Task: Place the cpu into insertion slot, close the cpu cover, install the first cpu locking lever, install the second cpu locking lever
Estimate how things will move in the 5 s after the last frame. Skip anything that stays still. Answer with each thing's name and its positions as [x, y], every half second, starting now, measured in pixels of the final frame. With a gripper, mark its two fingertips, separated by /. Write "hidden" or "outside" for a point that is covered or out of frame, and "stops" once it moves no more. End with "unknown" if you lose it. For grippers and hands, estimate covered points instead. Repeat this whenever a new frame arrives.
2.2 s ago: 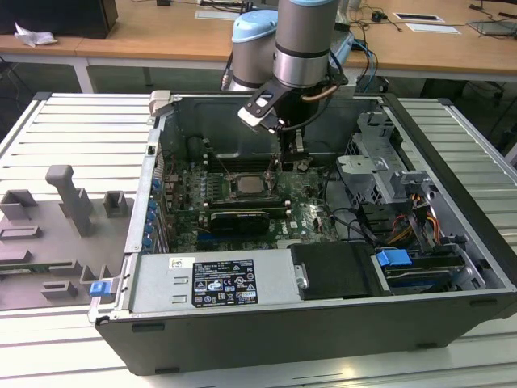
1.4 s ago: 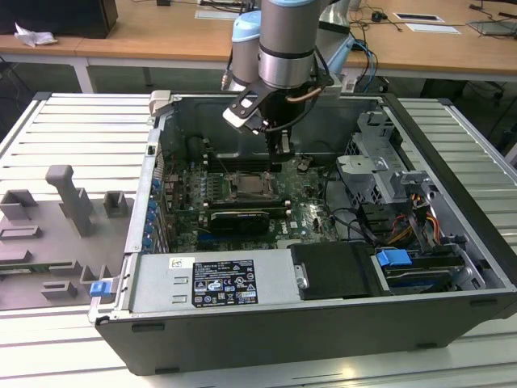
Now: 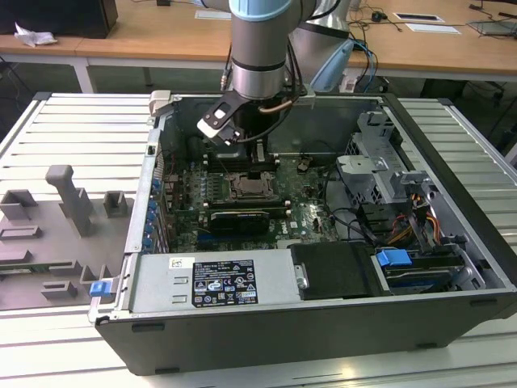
gripper: [254, 182]/[254, 181] [253, 182]/[253, 182] [251, 182]/[251, 181] [252, 180]/[251, 180] [252, 179]/[252, 179] [252, 177]/[252, 177] [252, 174]/[252, 173] [252, 169]/[252, 169] [252, 168]/[252, 168] [253, 166]/[253, 166] [253, 163]/[253, 163]

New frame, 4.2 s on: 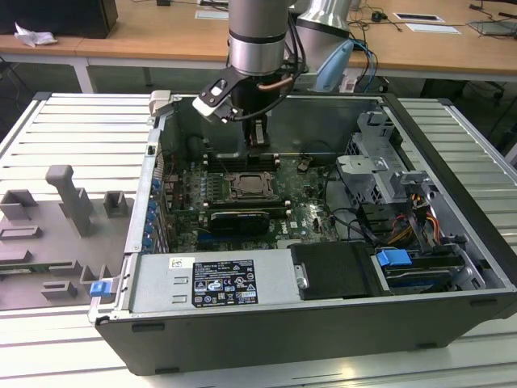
gripper: [253, 168]/[252, 167] [253, 165]/[253, 165] [253, 160]/[253, 160] stops

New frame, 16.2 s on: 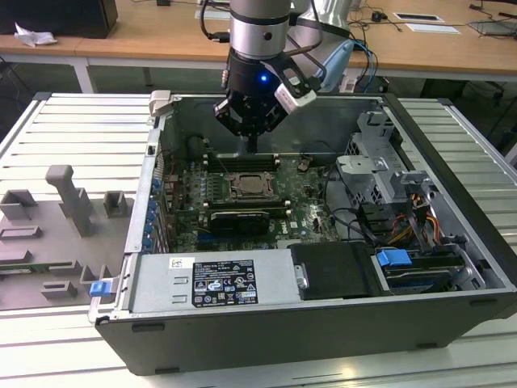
gripper: [251, 155]/[250, 155] [248, 155]/[248, 155] [244, 155]/[244, 155] [242, 155]/[242, 155] [240, 156]/[240, 156] [236, 156]/[236, 156] [231, 156]/[230, 156] [227, 156]/[226, 156] [222, 157]/[222, 157] [211, 158]/[210, 158] [207, 163]/[207, 163]

